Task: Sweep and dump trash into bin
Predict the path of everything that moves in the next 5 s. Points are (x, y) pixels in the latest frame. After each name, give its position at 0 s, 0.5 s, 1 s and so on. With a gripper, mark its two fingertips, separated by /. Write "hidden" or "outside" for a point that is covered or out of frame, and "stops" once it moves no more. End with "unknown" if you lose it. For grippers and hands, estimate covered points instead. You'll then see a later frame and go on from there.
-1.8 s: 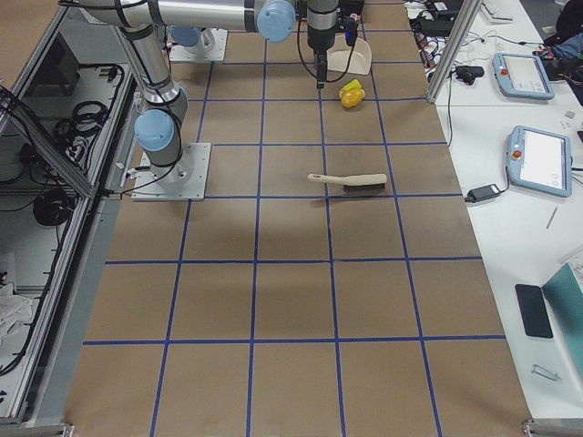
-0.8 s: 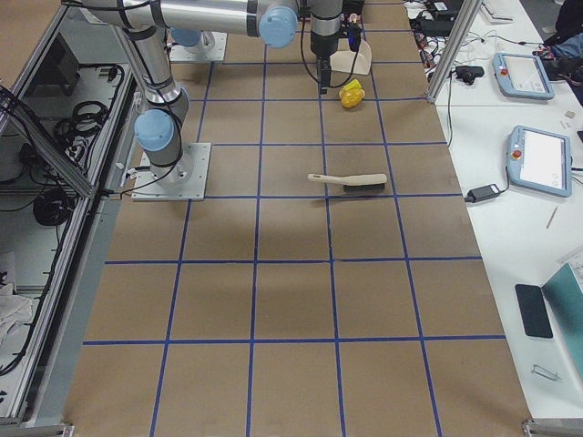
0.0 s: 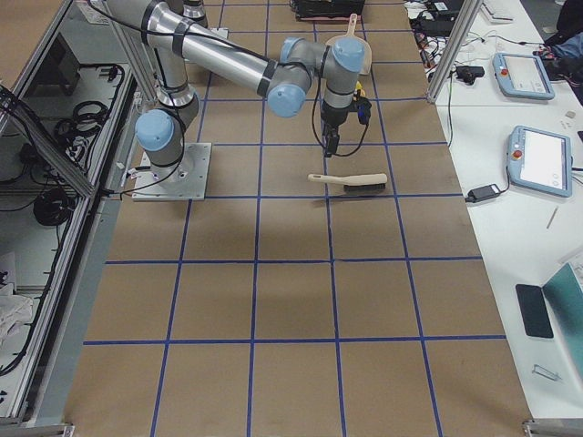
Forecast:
beige hand brush with black bristles: (353, 182) (353, 182) (353, 182) (353, 182) (353, 182) (355, 179) (356, 176) (357, 168) (359, 150) (360, 131) (353, 118)
robot's left gripper: (351, 2)/(334, 9) (360, 12)/(342, 16) (360, 17)/(341, 20) (358, 22)/(339, 23) (357, 27)/(340, 28) (355, 30)/(343, 30) (352, 31)/(346, 31) stops
robot's right gripper: (325, 145)/(326, 165) (320, 161)/(322, 181) (315, 168)/(319, 188) (315, 170)/(318, 189) (316, 171)/(319, 188) (316, 175)/(318, 184) (318, 176)/(319, 182) (323, 171)/(324, 177) (325, 150)/(325, 156) (324, 122)/(323, 127) (315, 105)/(314, 110)

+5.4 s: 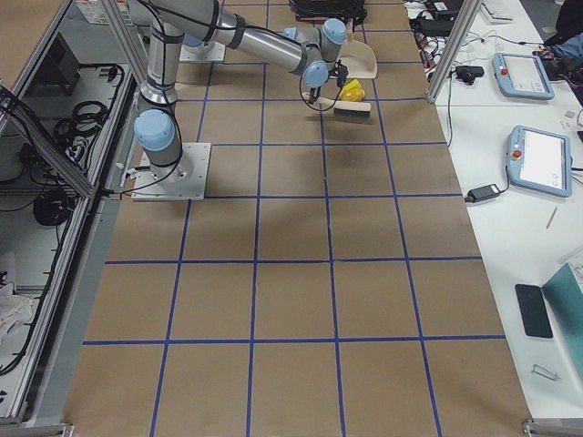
beige hand brush with black bristles: (344, 106) (346, 97) (347, 88) (345, 78) (342, 69) (341, 62) (345, 61) (348, 61) (353, 67) (357, 107) (359, 137)
beige dustpan: (351, 57) (351, 57) (351, 57) (351, 57) (351, 57) (351, 57) (351, 57) (351, 57) (351, 55) (353, 41) hidden
yellow sponge: (352, 87) (355, 80) (358, 74) (361, 68) (363, 64) (365, 60) (365, 59) (365, 57) (366, 54) (367, 44) hidden
yellow-orange lump of trash: (353, 96) (355, 88) (357, 81) (357, 74) (357, 66) (356, 61) hidden hidden hidden hidden hidden
robot's left gripper: (353, 35)/(346, 35) (353, 35)/(346, 35) (353, 35)/(346, 36) (353, 35)/(346, 36) (353, 36)/(346, 36) (353, 36)/(346, 36) (353, 36)/(346, 36) (353, 35)/(346, 35) (354, 34)/(347, 34) (353, 25)/(346, 25) (348, 4)/(342, 5)
robot's right gripper: (312, 98)/(311, 103) (312, 91)/(311, 95) (316, 80)/(315, 84) (318, 69)/(317, 73) (316, 59)/(314, 64) (311, 51)/(309, 56) (310, 43)/(307, 48) (312, 38)/(309, 43) (322, 52)/(319, 57) (323, 95)/(322, 99) (322, 135)/(322, 141)

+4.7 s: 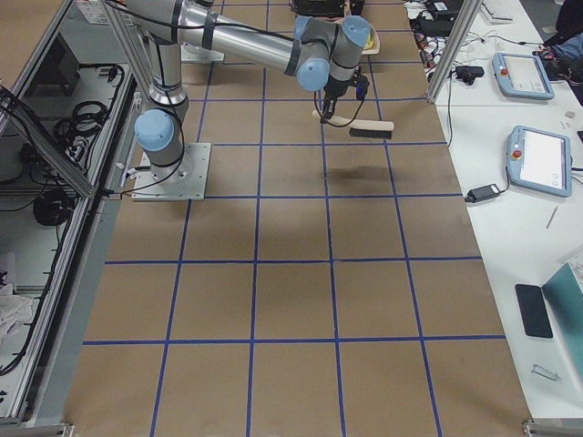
beige hand brush with black bristles: (360, 126) (359, 148) (358, 170) (358, 177) (358, 180) (358, 183) (356, 183) (355, 184) stops
robot's left gripper: (351, 16)/(344, 17) outside outside outside outside outside outside outside outside outside outside
robot's right gripper: (323, 116)/(323, 121) (318, 152)/(318, 157) (319, 168)/(319, 174) (323, 175)/(323, 181) (322, 178)/(323, 184) (321, 179)/(322, 185) (321, 180)/(321, 186) (321, 180)/(321, 186) (322, 176)/(323, 189) (329, 166)/(330, 186) (335, 143)/(336, 163)

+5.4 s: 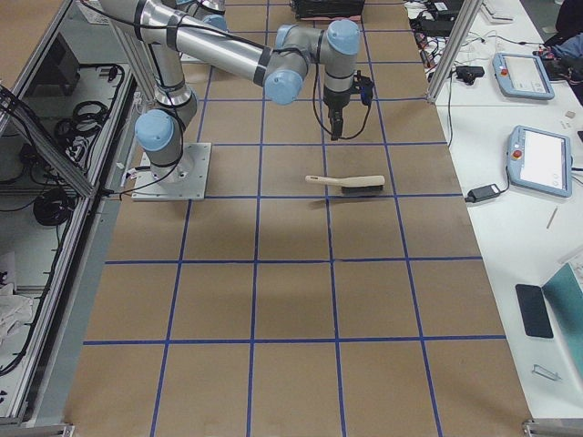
beige dustpan: hidden hidden hidden hidden hidden (355, 2) (354, 20) (352, 39) (349, 50) stops
robot's left gripper: outside outside outside outside outside outside (357, 16)/(350, 16) (355, 29)/(349, 28) (351, 29)/(345, 28) (351, 30)/(344, 30) (358, 17)/(342, 18)
robot's right gripper: (328, 103)/(331, 124) (321, 81)/(327, 100) (319, 78)/(326, 96) (316, 73)/(324, 91) (310, 67)/(317, 85) stops

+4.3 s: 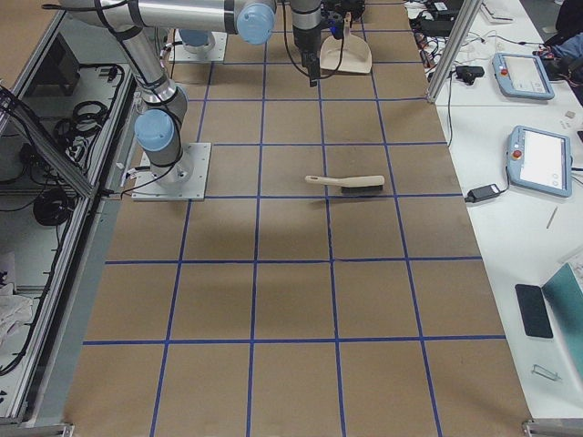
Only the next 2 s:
robot's left gripper: (351, 30)/(344, 30) (355, 25)/(342, 25) (356, 1)/(339, 3) outside outside

